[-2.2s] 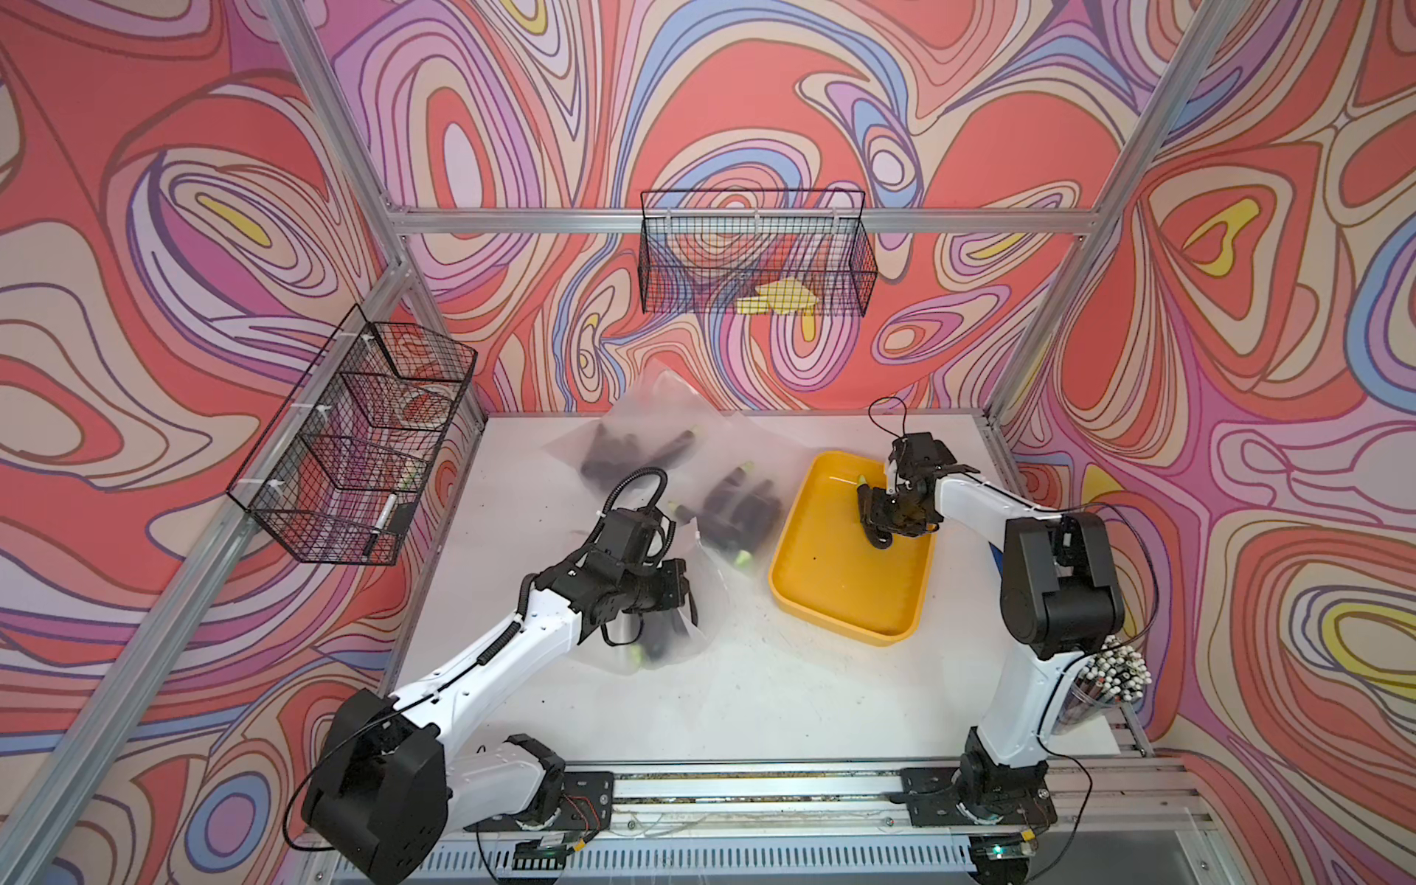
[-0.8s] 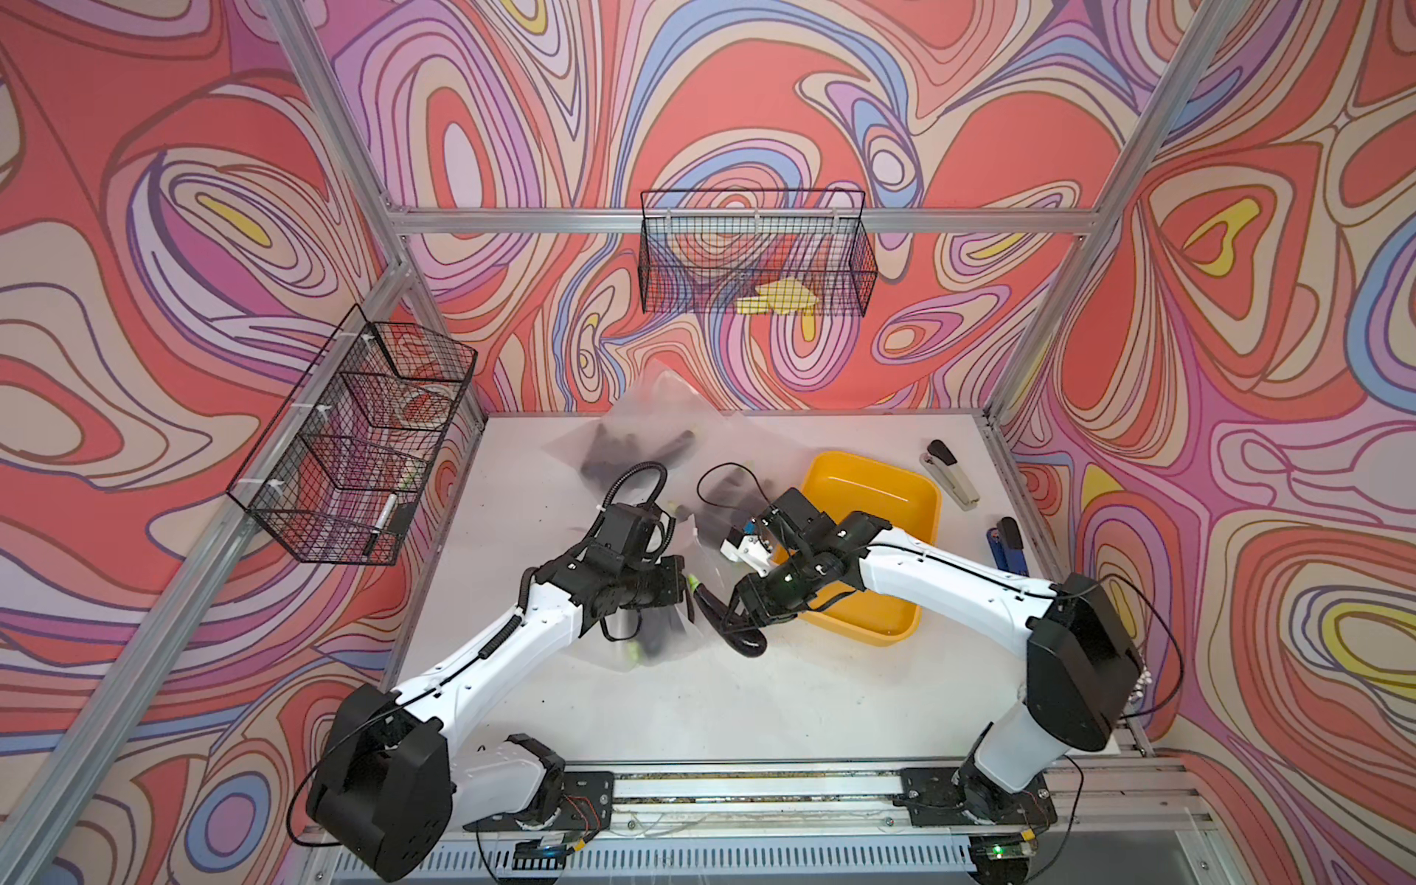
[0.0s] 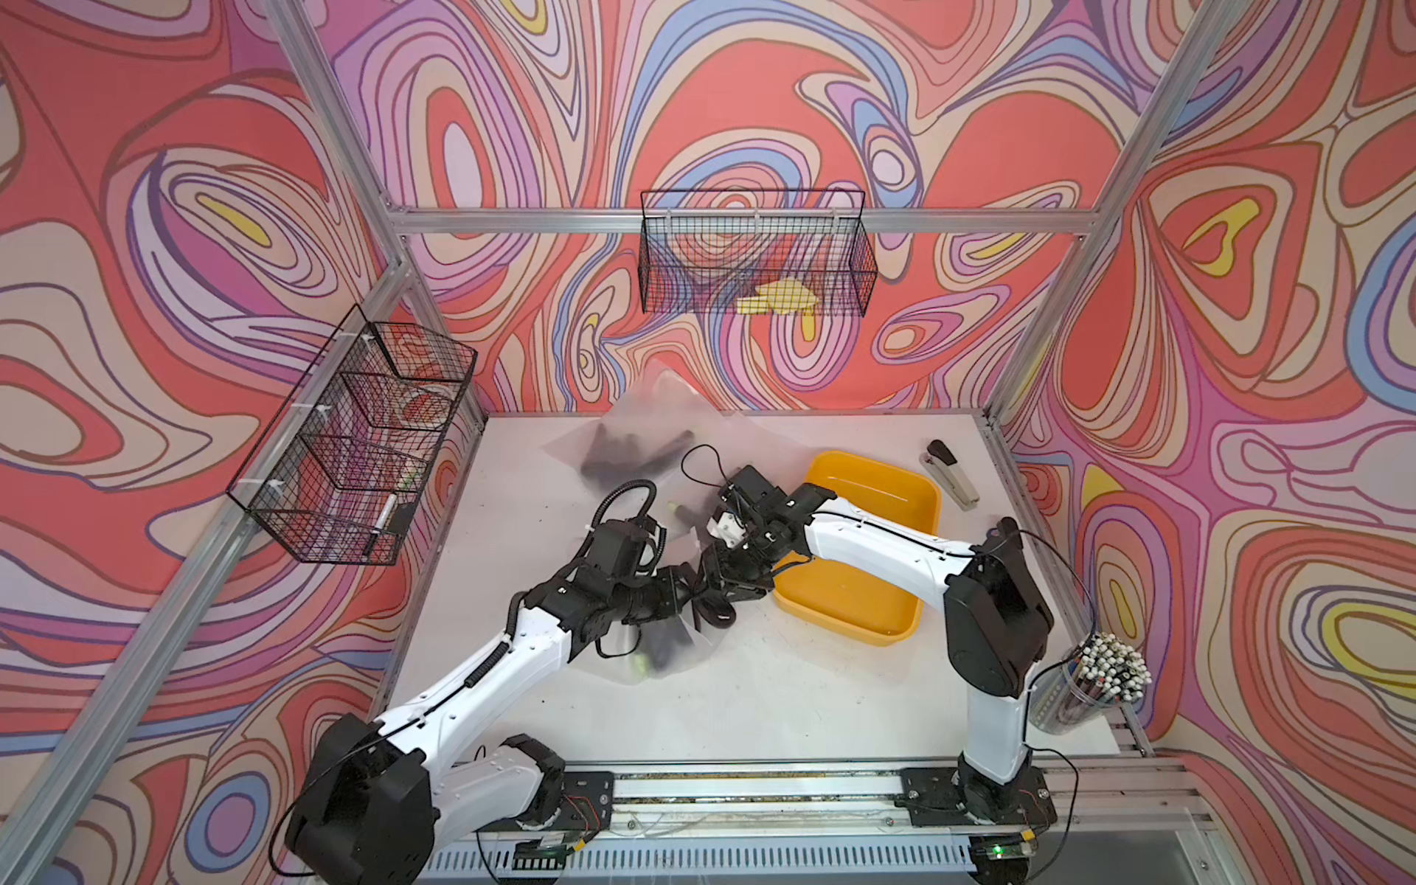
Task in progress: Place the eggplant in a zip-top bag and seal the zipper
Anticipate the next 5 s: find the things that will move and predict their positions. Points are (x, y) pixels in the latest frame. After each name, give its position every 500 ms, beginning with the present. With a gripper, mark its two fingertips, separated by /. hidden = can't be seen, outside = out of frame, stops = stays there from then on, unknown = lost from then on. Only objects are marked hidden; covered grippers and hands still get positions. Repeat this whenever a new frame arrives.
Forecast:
dark purple eggplant: (712, 602) (699, 593) (699, 584) (695, 577) (660, 489) (639, 549) (622, 647) (613, 686) stops
clear zip-top bag: (662, 608) (663, 603) (669, 596) (668, 593) (659, 501) (656, 541) (653, 614) (655, 644) stops
robot's left gripper: (690, 594)/(691, 594) (682, 583)/(683, 583) (685, 579)/(686, 579) (681, 574)/(682, 573) (661, 501)/(662, 501) (620, 509)/(622, 509) (685, 575)/(685, 575) (719, 581)/(719, 581) (723, 580)/(723, 580) (722, 580)/(723, 580) (721, 576)/(735, 576)
robot's right gripper: (693, 596)/(719, 601) (693, 550)/(740, 554) (736, 531)/(753, 531) (718, 578)/(732, 576) (670, 484)/(670, 484) (649, 509)/(649, 509) (711, 577)/(722, 575) (727, 536)/(746, 531) (718, 537)/(735, 533) (722, 554)/(735, 549) (723, 547)/(723, 547)

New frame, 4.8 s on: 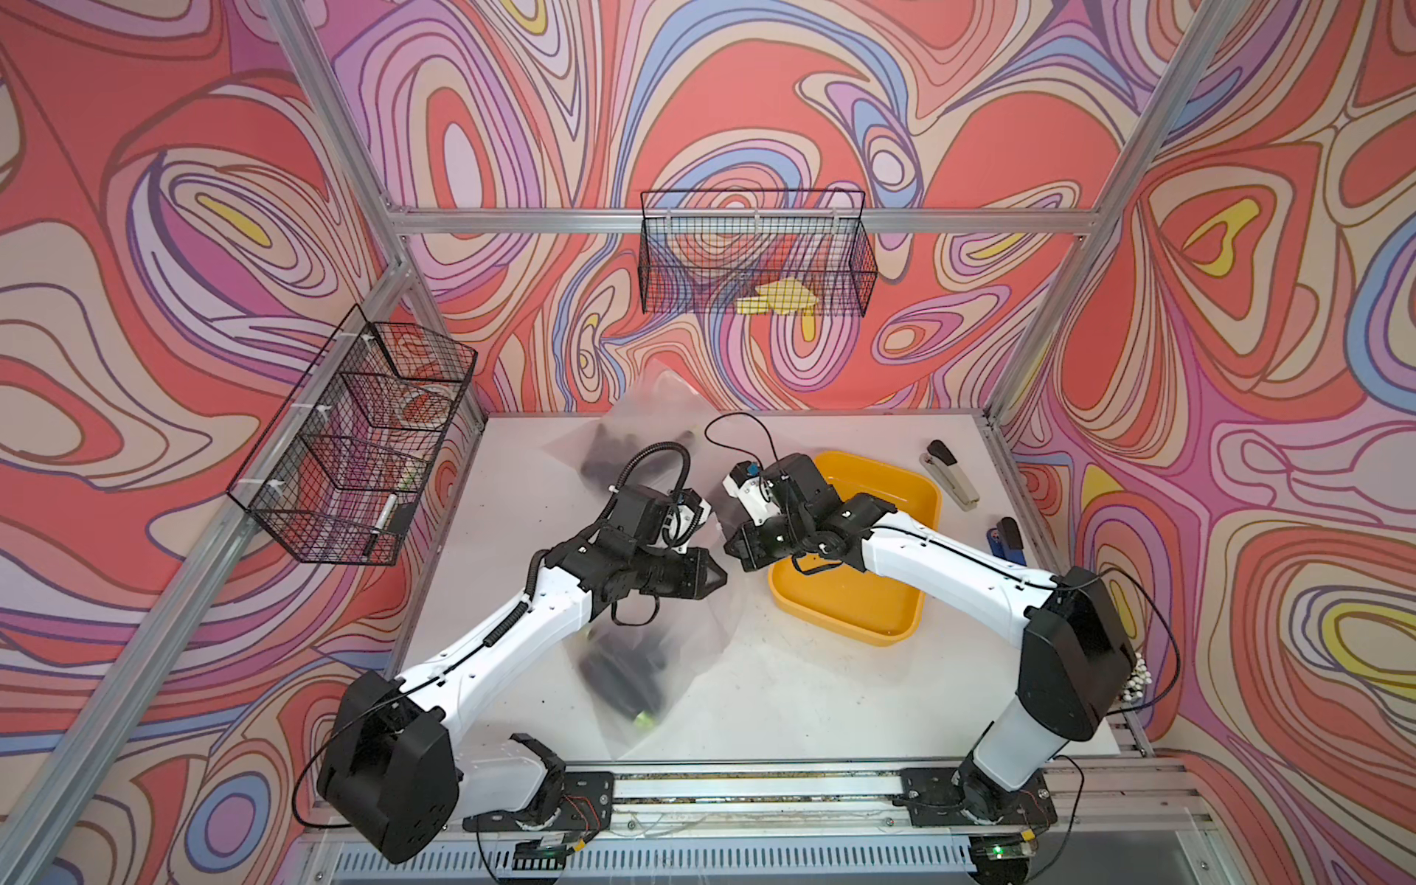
dark purple eggplant: (615, 686) (613, 684) (611, 684) (616, 679) (622, 675) (630, 667) (634, 663) (636, 662) (642, 655) stops
clear zip-top bag: (655, 642) (649, 631) (648, 626) (652, 621) (655, 615) (659, 608) (662, 604) (666, 600) (674, 593) stops
robot's left gripper: (721, 580)/(728, 580) (676, 538)/(691, 536) (665, 504)/(680, 506) (682, 496)/(691, 509) (688, 502)/(692, 515) (686, 494)/(690, 509) (689, 495)/(691, 510) (685, 479)/(686, 492) (682, 449)/(691, 463) (686, 475)/(691, 493) (689, 473)/(692, 495)
robot's right gripper: (726, 549)/(726, 549) (720, 543)/(720, 543) (718, 542)/(718, 542) (709, 531)/(709, 531) (706, 524)/(706, 524) (709, 521)/(709, 521) (706, 511)/(706, 511) (720, 510)/(720, 510) stops

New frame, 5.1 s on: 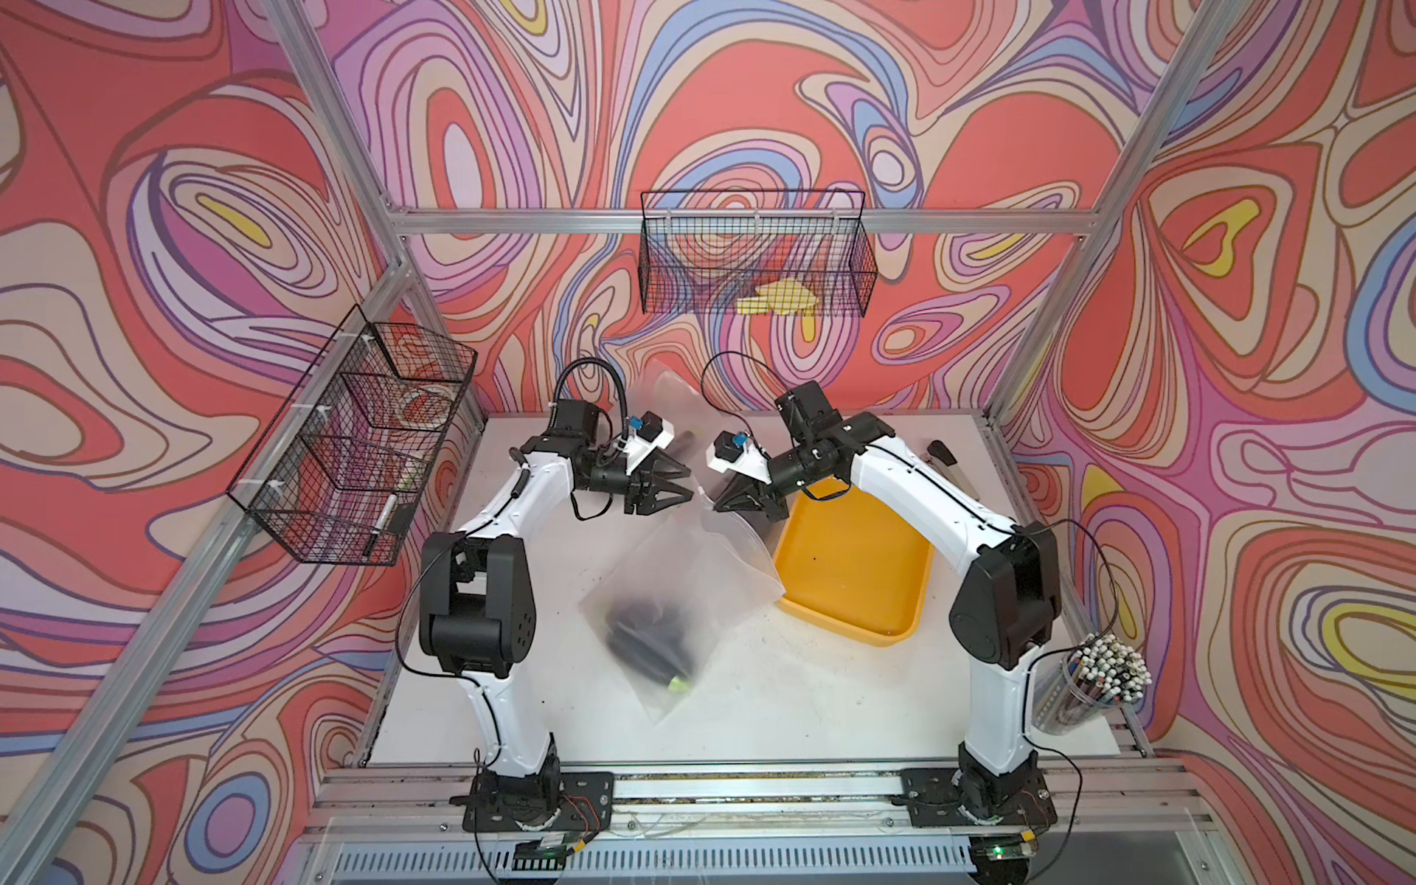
dark purple eggplant: (644, 653) (647, 650) (651, 648) (654, 645) (658, 643) (662, 640) stops
robot's left gripper: (691, 474)/(694, 496) (696, 481)/(697, 500) (695, 485)/(696, 495) (693, 488)/(694, 490) (690, 487)/(690, 488) (687, 478)/(688, 479) (687, 479)/(688, 479) (687, 479)/(687, 480) (691, 484)/(691, 485) (679, 471)/(680, 471) (667, 464)/(667, 464)
robot's right gripper: (717, 507)/(717, 507) (711, 503)/(711, 503) (713, 493)/(713, 493) (715, 491)/(715, 491) (729, 469)/(732, 455) (692, 478)/(694, 460) (691, 484)/(691, 480) (690, 480)/(690, 479) (700, 489)/(701, 487) (724, 497)/(725, 495) (762, 509)/(762, 508)

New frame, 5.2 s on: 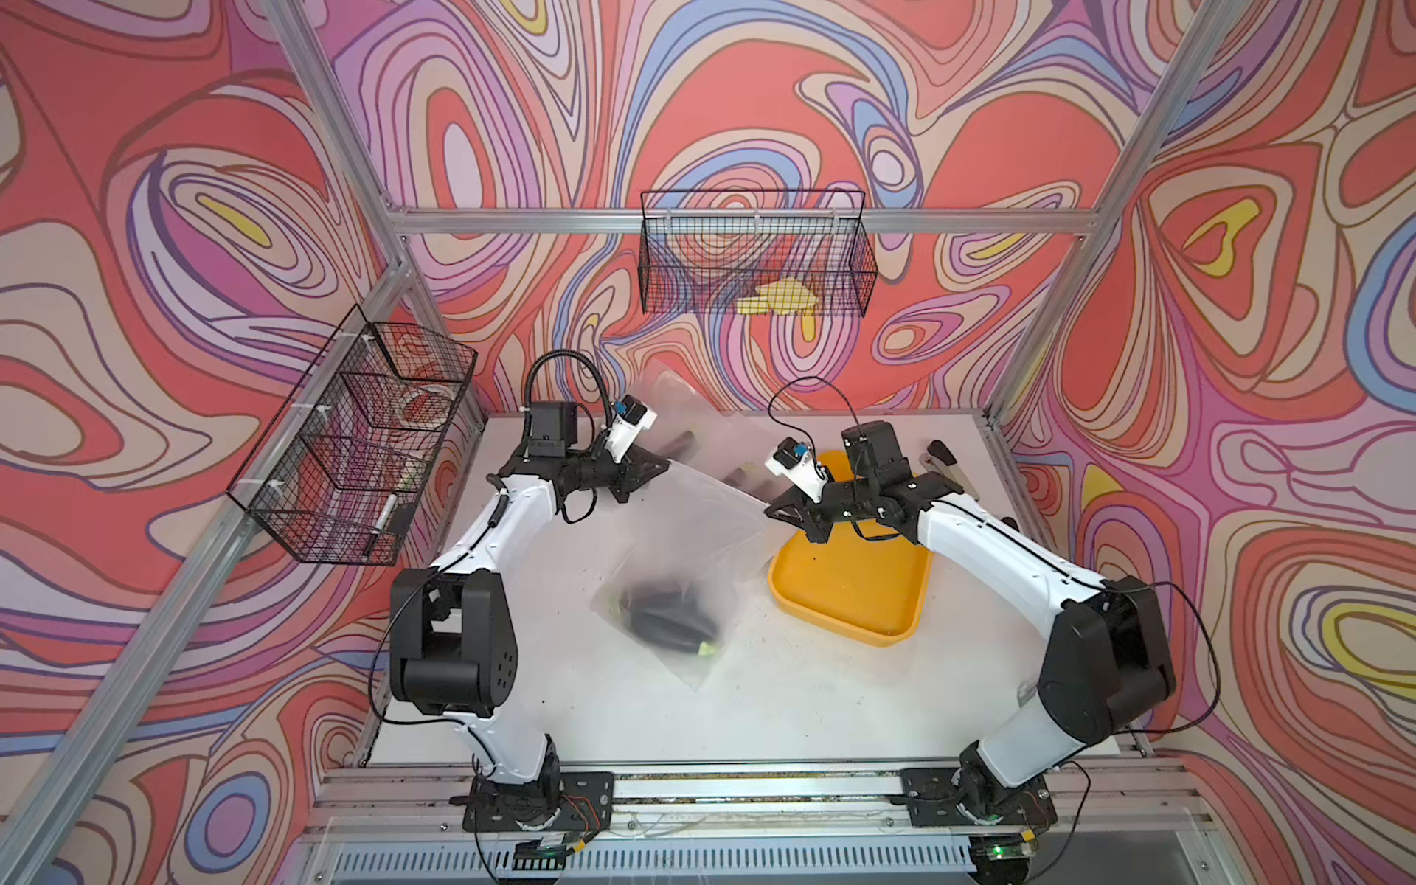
dark purple eggplant: (670, 633) (668, 633) (668, 633) (666, 628) (666, 617) (666, 617) (666, 617) (657, 615) (622, 625) (572, 646) (560, 656)
clear zip-top bag: (688, 573) (688, 573) (688, 573) (686, 562) (684, 553) (679, 553) (679, 553) (675, 553) (648, 566) (606, 589) (597, 596)
robot's left gripper: (667, 464)/(667, 464) (667, 464)/(667, 464) (666, 464)/(667, 464) (659, 459)/(659, 460) (658, 464)/(658, 464) (652, 468)/(652, 468) (649, 466)/(650, 467) (651, 466)/(651, 466) (622, 469)/(622, 469) (603, 490)/(603, 490) (579, 474)/(626, 484)
robot's right gripper: (769, 513)/(770, 511) (780, 522)/(781, 520) (786, 526)/(787, 524) (787, 530)/(793, 520) (776, 556)/(787, 545) (730, 626)/(746, 615) (718, 615)/(736, 609) (713, 609)/(713, 609) (651, 626)/(651, 626) (605, 655)/(605, 655) (644, 648)/(669, 627)

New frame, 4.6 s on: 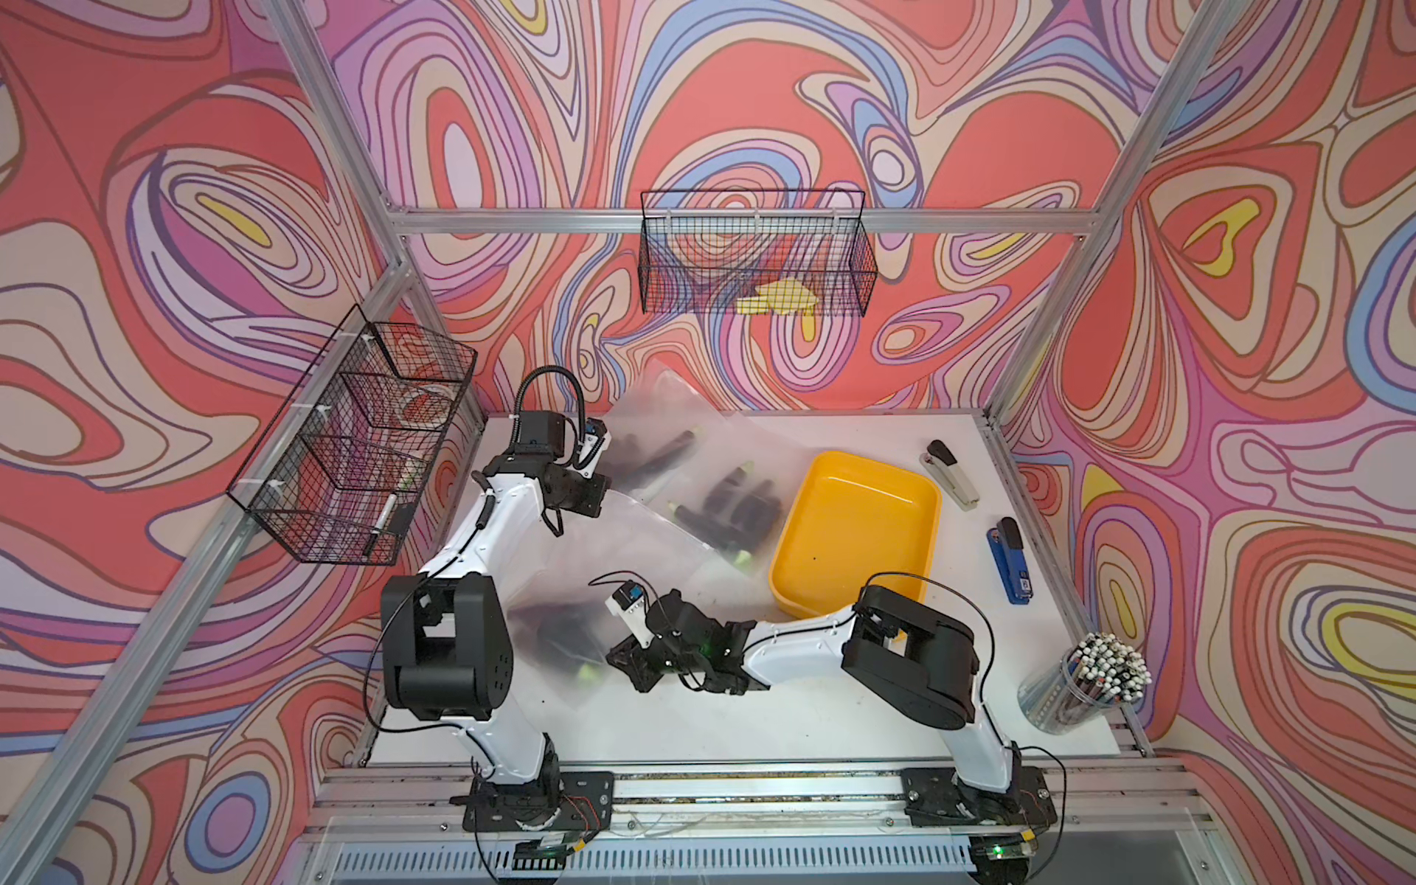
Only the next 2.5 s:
robot's left gripper: (603, 495)/(604, 496) (571, 460)/(621, 470) (548, 516)/(600, 511) (530, 560)/(584, 552) (535, 552)/(588, 546) (536, 542)/(588, 535)
robot's right gripper: (607, 659)/(611, 656) (654, 627)/(691, 600) (807, 500)/(861, 491) (920, 504)/(976, 513) (898, 519)/(948, 525) (898, 511)/(949, 517)

